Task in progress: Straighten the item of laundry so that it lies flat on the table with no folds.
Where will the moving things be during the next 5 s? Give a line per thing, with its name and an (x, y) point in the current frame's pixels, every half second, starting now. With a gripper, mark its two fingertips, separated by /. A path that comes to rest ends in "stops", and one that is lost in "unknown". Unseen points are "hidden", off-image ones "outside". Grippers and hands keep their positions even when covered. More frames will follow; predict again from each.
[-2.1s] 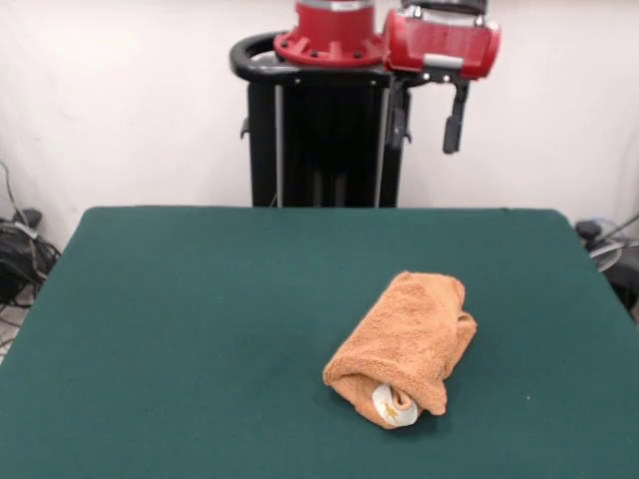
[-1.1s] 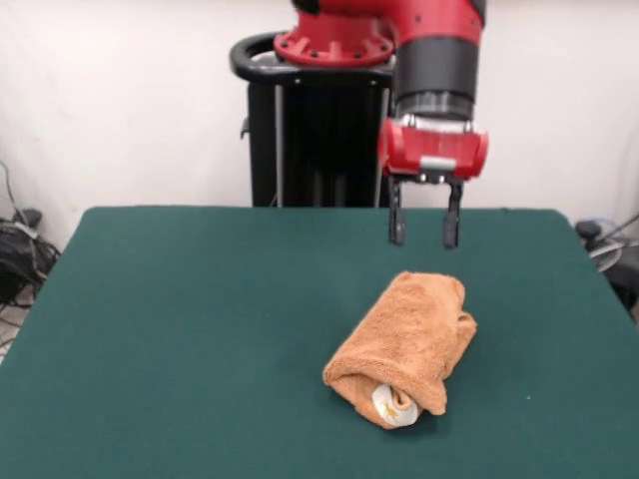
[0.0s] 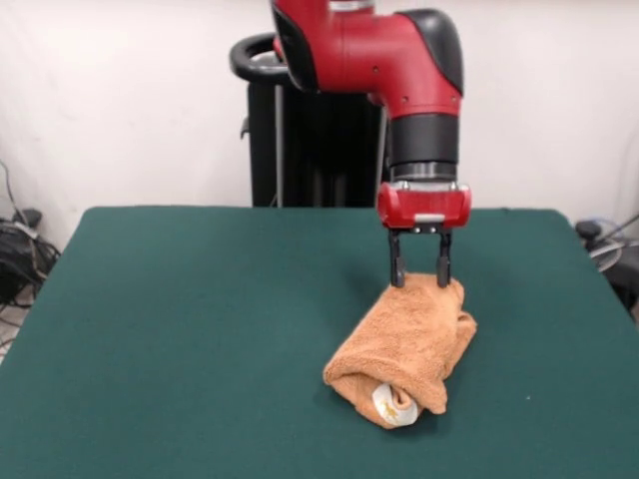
gripper: (441, 282)/(411, 283) (452, 282)/(423, 285) (462, 283)/(433, 287) (469, 283)/(439, 287) (479, 293)/(452, 297) (461, 290)/(434, 292) (440, 275)/(414, 274) (422, 272)/(396, 271) (406, 273)/(380, 272) (414, 279)/(402, 279) (424, 282)/(424, 282)

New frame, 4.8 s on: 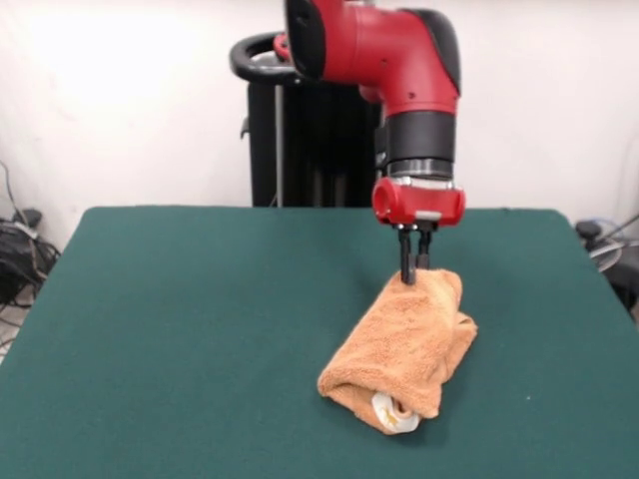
orange towel: (399, 349) (400, 350) (419, 326) (439, 284) (449, 280) (451, 290) (465, 295) (477, 291) (465, 261) (440, 227) (439, 225)
gripper: (420, 280)/(420, 280) (422, 283)/(422, 283) (427, 253)/(427, 253) (397, 180)/(397, 180) (470, 188)/(470, 188) (489, 200)/(489, 200) (494, 201)/(494, 201) (517, 204)/(517, 204) (487, 200)/(487, 200) (435, 171)/(435, 171) (444, 176)/(444, 176)

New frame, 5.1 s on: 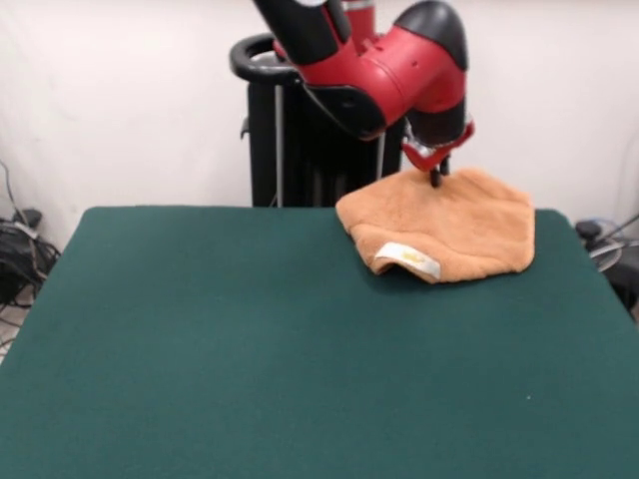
gripper: (446, 177)/(446, 177) (447, 177)/(446, 178) (455, 170)/(439, 185) (454, 172)/(437, 187) (460, 161)/(440, 175) (459, 136)/(435, 149) (447, 144)/(424, 157) (431, 158)/(409, 171) (429, 175)/(408, 191) (410, 198)/(391, 214) (401, 222)/(385, 237)

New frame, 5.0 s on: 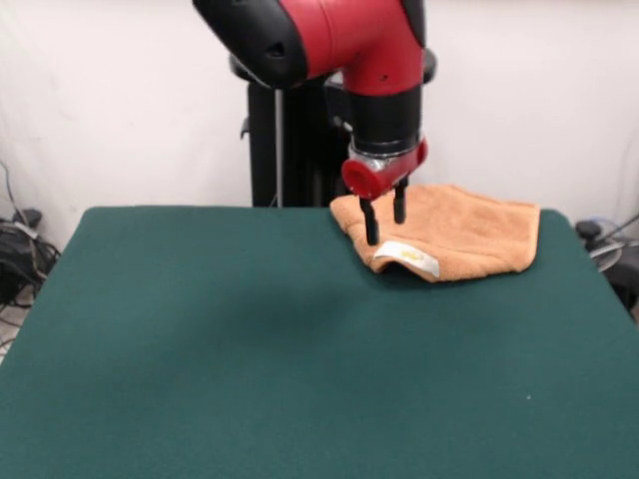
orange towel: (438, 232) (438, 232) (438, 232) (438, 232) (438, 232) (438, 232) (435, 232) (433, 231) (432, 231) (429, 228) (426, 226)
gripper: (401, 221)/(384, 236) (432, 241)/(419, 258) (452, 241)/(441, 258) (437, 238)/(427, 255) (433, 243)/(422, 259) (418, 253)/(406, 269) (406, 262)/(394, 278) (401, 266)/(388, 282) (403, 266)/(388, 282) (399, 257)/(383, 273) (390, 240)/(373, 256)

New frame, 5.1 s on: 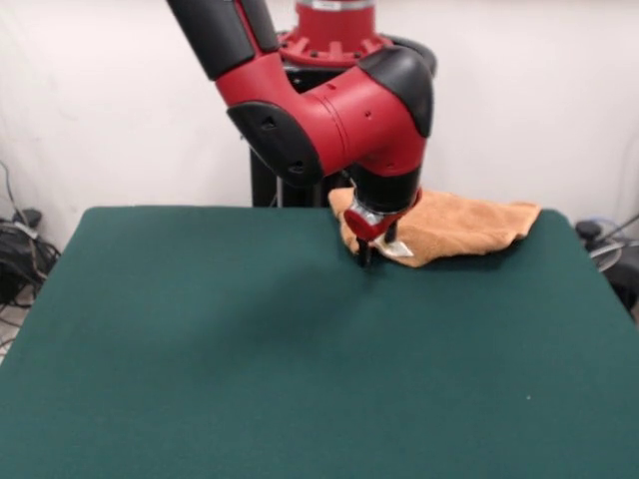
gripper: (390, 240)/(374, 255) (382, 247)/(382, 247) (383, 246)/(383, 246) (408, 225)/(408, 225) (452, 208)/(452, 208) (441, 224)/(441, 224) (387, 199)/(387, 199) (398, 216)/(398, 216) (396, 224)/(396, 224) (401, 234)/(394, 241) (396, 234)/(380, 250)

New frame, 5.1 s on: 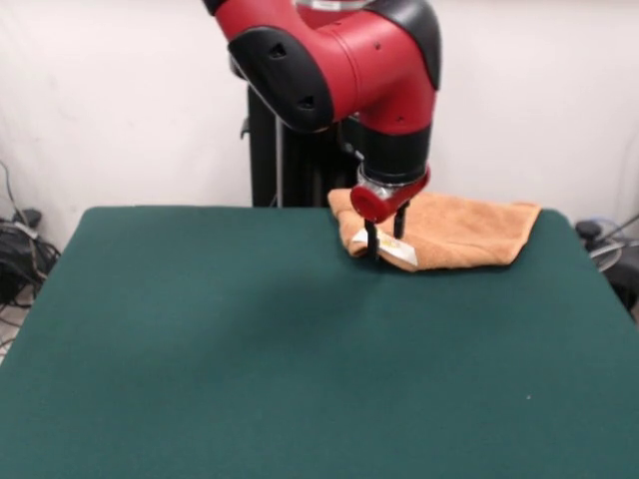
orange towel: (430, 229) (430, 229) (430, 228) (429, 228) (428, 228) (428, 228) (431, 229) (434, 232) (449, 241) (469, 254) (468, 256)
gripper: (398, 235)/(382, 250) (390, 229)/(375, 244) (386, 226)/(370, 242) (384, 228)/(368, 244) (384, 227)/(367, 243) (377, 237)/(377, 237) (380, 240)/(380, 240) (399, 243)/(399, 243) (419, 246)/(419, 246) (484, 235)/(484, 235) (483, 238)/(483, 238)

